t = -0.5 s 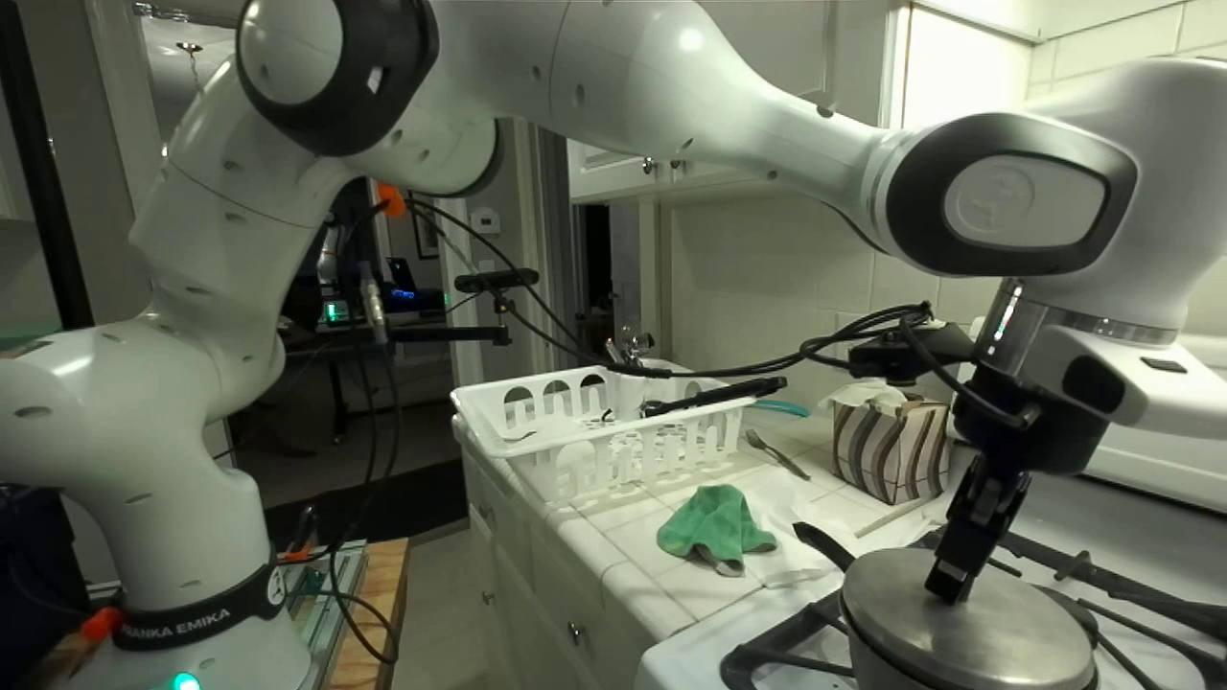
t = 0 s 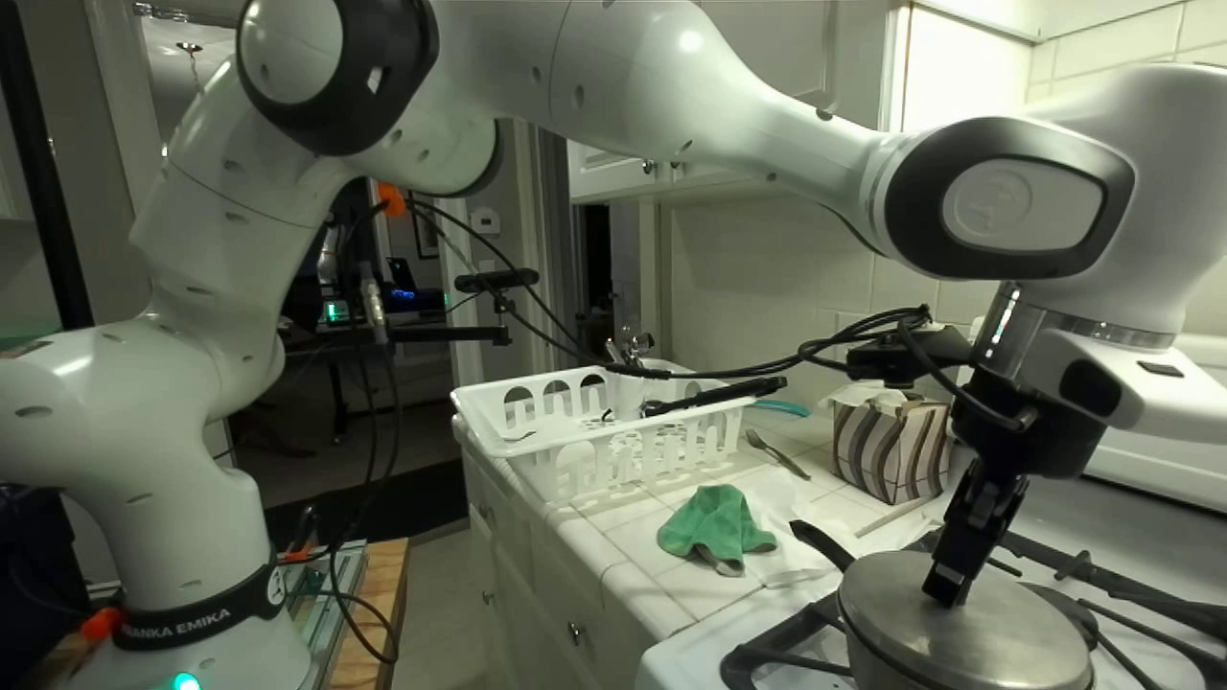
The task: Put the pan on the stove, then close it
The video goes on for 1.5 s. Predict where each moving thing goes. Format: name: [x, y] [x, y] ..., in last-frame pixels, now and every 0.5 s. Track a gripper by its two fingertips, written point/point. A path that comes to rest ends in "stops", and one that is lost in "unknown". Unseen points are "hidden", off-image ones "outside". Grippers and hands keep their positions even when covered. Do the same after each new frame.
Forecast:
gripper: [939, 602]/[946, 588] [946, 614]/[962, 584] [956, 559]/[971, 510] [895, 489]/[901, 452]

